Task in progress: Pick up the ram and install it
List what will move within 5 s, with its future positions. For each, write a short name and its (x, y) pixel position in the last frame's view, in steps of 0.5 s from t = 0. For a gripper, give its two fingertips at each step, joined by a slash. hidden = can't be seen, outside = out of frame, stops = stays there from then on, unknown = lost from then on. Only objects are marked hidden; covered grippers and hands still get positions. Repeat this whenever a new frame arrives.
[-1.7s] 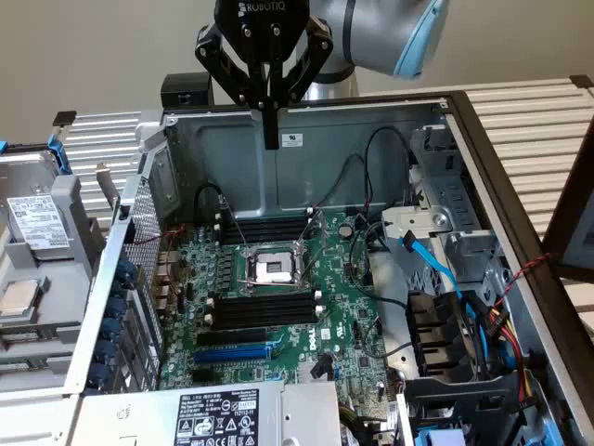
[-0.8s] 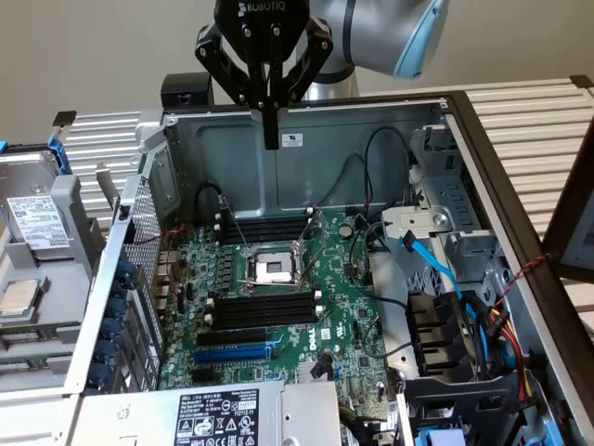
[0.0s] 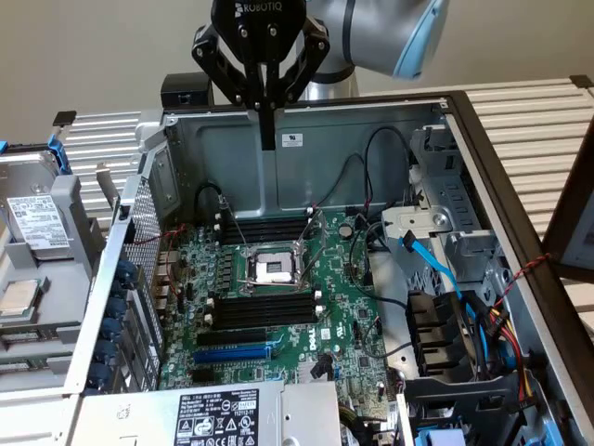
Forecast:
black Robotiq gripper: (265, 150)/(272, 150) (252, 152)/(260, 152) (240, 153)/(247, 153) (224, 156)/(231, 155) (206, 158)/(213, 158) (185, 161)/(192, 161) (164, 164)/(171, 164) (143, 167)/(150, 166) (123, 170)/(129, 169) (102, 173)/(109, 172) (79, 176)/(85, 175)

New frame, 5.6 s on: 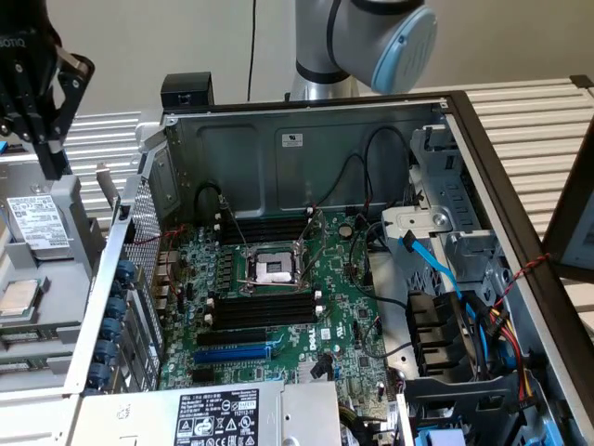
black Robotiq gripper: (49, 179)/(57, 178) (26, 185)/(33, 184) (12, 189)/(19, 188) outside outside outside outside outside outside outside outside

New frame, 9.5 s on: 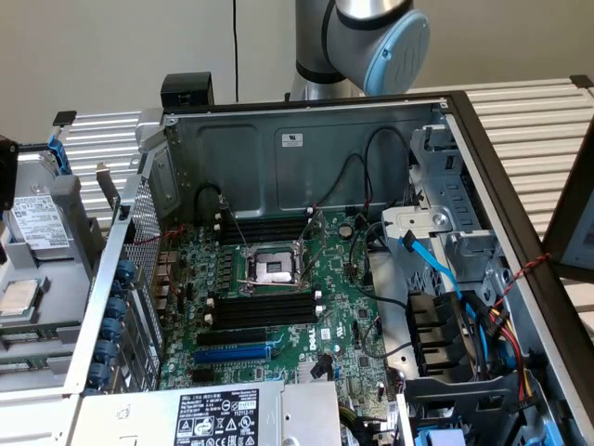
black Robotiq gripper: (0, 277)/(3, 262) (0, 282)/(6, 265) (0, 286)/(9, 269) (0, 291)/(12, 272) (2, 296)/(15, 277) (6, 302)/(19, 283) (10, 307)/(22, 288) (12, 315)/(24, 295) (13, 330)/(25, 310) (14, 346)/(25, 326) (17, 352)/(29, 333)

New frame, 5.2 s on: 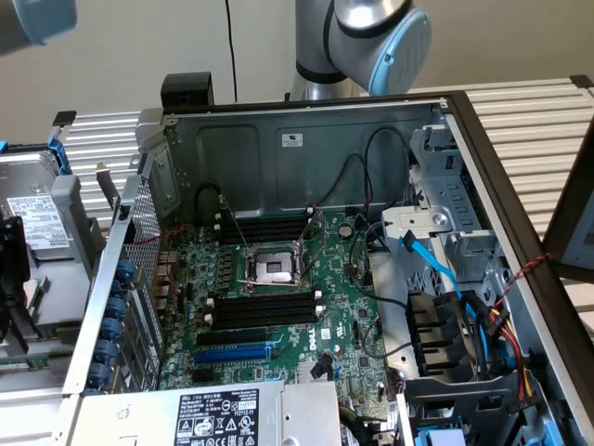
black Robotiq gripper: (19, 354)/(31, 335) (23, 359)/(34, 340) (26, 362)/(36, 342) (27, 363)/(37, 343) (28, 364)/(38, 345) stops

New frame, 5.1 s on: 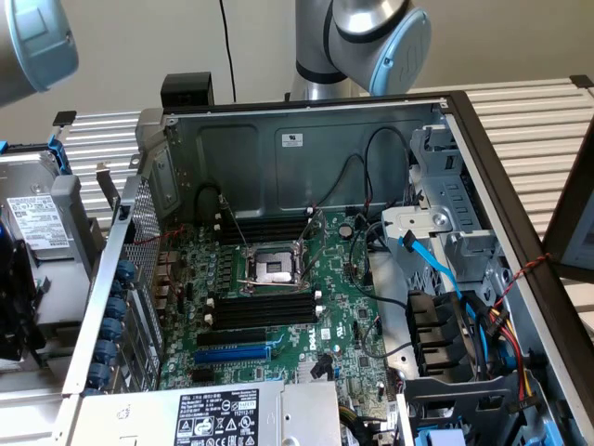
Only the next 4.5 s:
green RAM stick: (19, 365) (20, 365) (20, 364) (20, 363) (20, 363) (20, 363) (20, 353) (17, 338) (12, 320) (6, 301)
black Robotiq gripper: (31, 367)/(40, 348) (32, 365)/(38, 357) (32, 364)/(36, 358) (32, 363)/(36, 359) (32, 363)/(36, 359) (32, 363)/(36, 359) (28, 354)/(32, 349) (19, 339)/(23, 334) (11, 322)/(15, 317) (3, 304)/(6, 299)

